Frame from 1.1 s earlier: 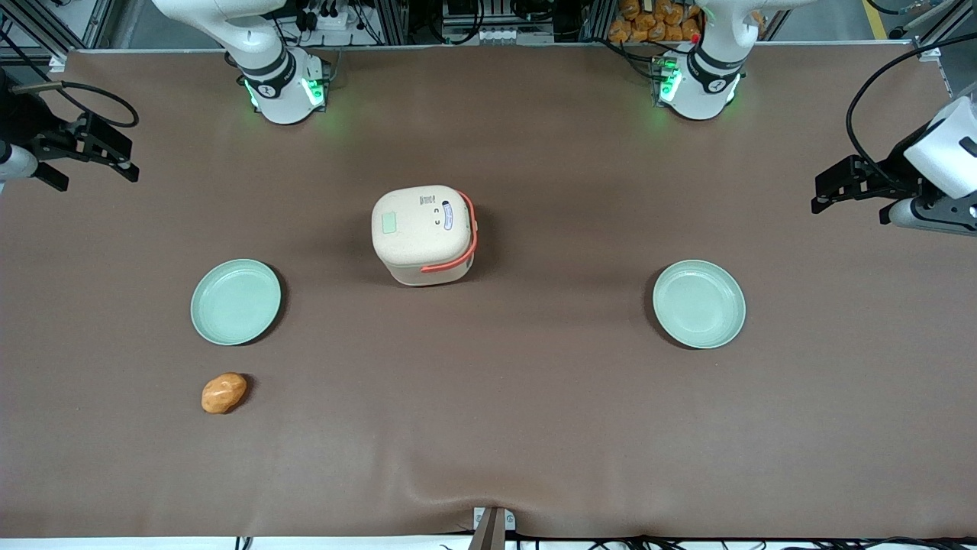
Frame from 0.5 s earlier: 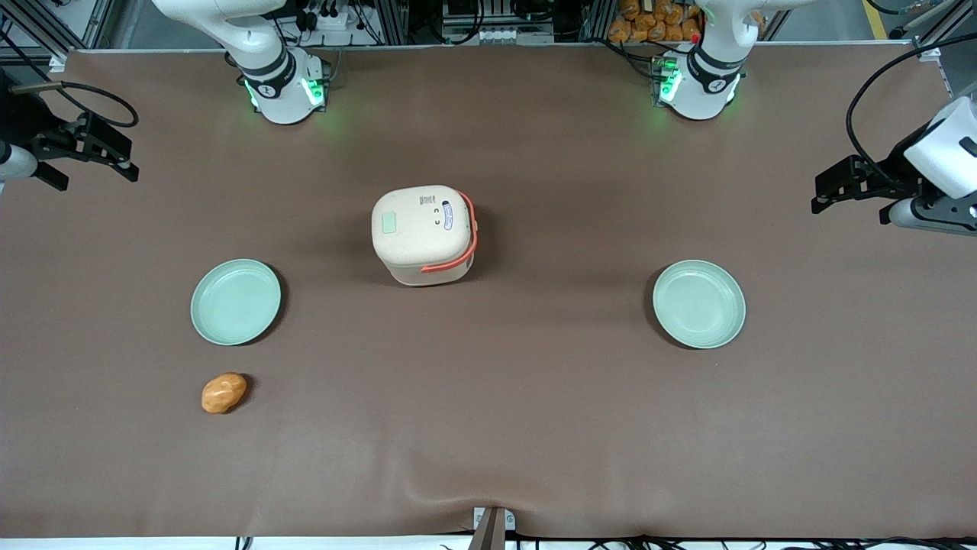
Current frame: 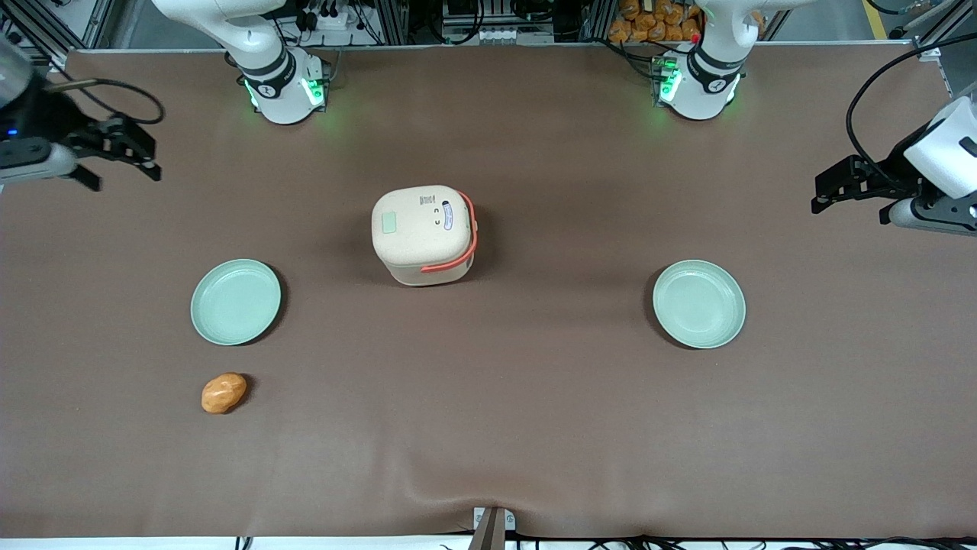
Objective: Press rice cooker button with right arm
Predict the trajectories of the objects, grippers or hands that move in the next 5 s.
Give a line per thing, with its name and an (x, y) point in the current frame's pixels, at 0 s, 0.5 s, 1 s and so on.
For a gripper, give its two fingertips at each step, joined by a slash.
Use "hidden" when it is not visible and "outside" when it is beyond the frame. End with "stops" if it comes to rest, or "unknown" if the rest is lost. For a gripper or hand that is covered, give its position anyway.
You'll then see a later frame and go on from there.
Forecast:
gripper: (105, 185)/(160, 175) (269, 187)/(274, 185) (330, 207)/(331, 207) (355, 211)/(356, 211) (374, 225)/(374, 225) (388, 223)/(389, 222) (384, 224)/(385, 224) (385, 225)/(386, 225) (371, 217)/(371, 217) (256, 216)/(294, 211) (137, 209)/(199, 206)

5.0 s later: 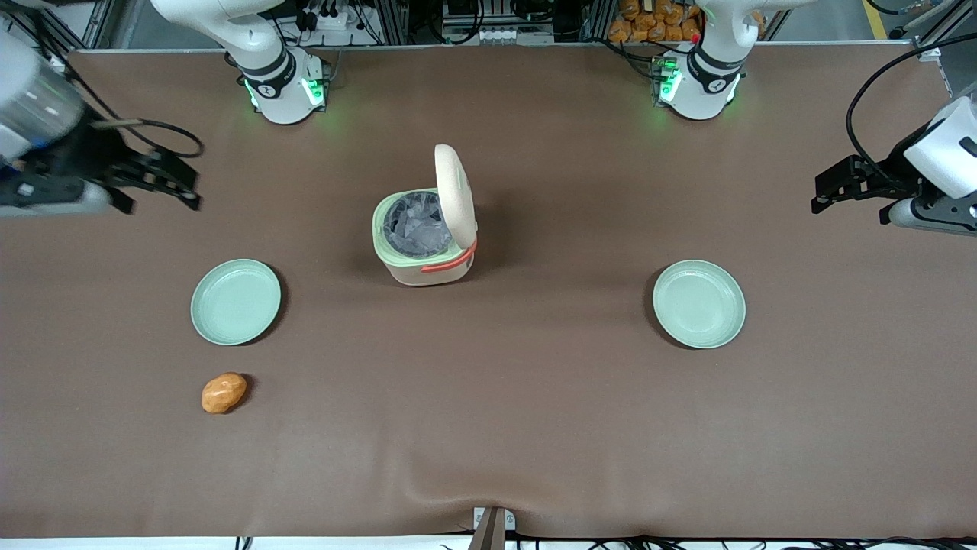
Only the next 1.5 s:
gripper: (137, 209)/(199, 206) (87, 194)/(150, 195) (78, 186)/(142, 187) (52, 183)/(117, 183)

